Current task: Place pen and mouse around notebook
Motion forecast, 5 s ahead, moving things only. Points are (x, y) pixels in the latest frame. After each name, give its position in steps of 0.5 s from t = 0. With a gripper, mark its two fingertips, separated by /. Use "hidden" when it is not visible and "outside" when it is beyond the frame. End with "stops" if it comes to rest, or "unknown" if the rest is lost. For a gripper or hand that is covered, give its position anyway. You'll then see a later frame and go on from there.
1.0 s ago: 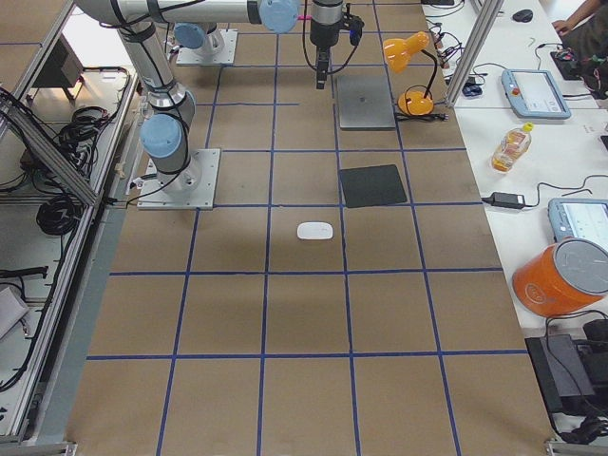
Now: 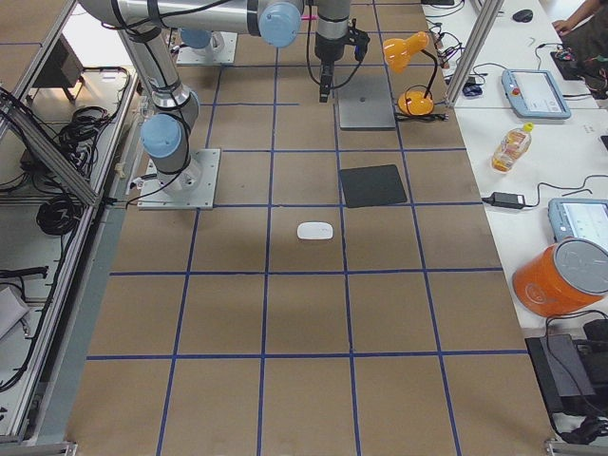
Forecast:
white computer mouse: (314, 231) (314, 231) (314, 231) (314, 231) (314, 231) (314, 231) (314, 231) (315, 231) (318, 230) (324, 226) (348, 206)
pink pen: (309, 17) (309, 17) (309, 17) (309, 17) (309, 17) (311, 32) (313, 49) (315, 66) (310, 87) (306, 105) (304, 103)
left gripper: (310, 17)/(310, 12) (310, 18)/(310, 13) (310, 19)/(310, 15) (310, 20)/(310, 15) (311, 20)/(311, 16) (312, 32)/(314, 31) (314, 47)/(317, 48) (315, 62)/(320, 65) (310, 82)/(315, 84) (305, 100)/(310, 101) (303, 98)/(309, 100)
right gripper: (323, 102)/(324, 93) (331, 148)/(332, 138) (339, 195)/(340, 184) (340, 225)/(340, 213) (333, 240)/(334, 227) (330, 242)/(330, 228) (326, 242)/(326, 227) (323, 241)/(323, 226) (326, 240)/(326, 225) (332, 235)/(332, 221) (358, 213)/(357, 200)

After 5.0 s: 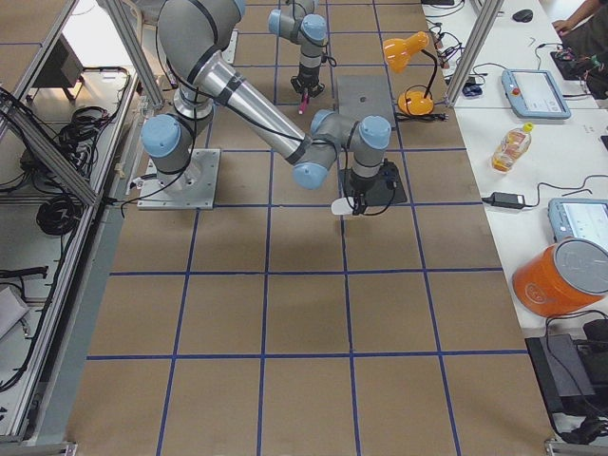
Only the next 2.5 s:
white computer mouse: (348, 206) (360, 194) (373, 181) stops
left gripper: (303, 98)/(309, 100) (303, 90)/(316, 95) (304, 82)/(322, 89) outside outside outside
right gripper: (357, 214)/(356, 200) (370, 201)/(369, 188) (382, 189)/(381, 176) (375, 170)/(374, 157) (362, 149)/(362, 138) (353, 134)/(353, 123)

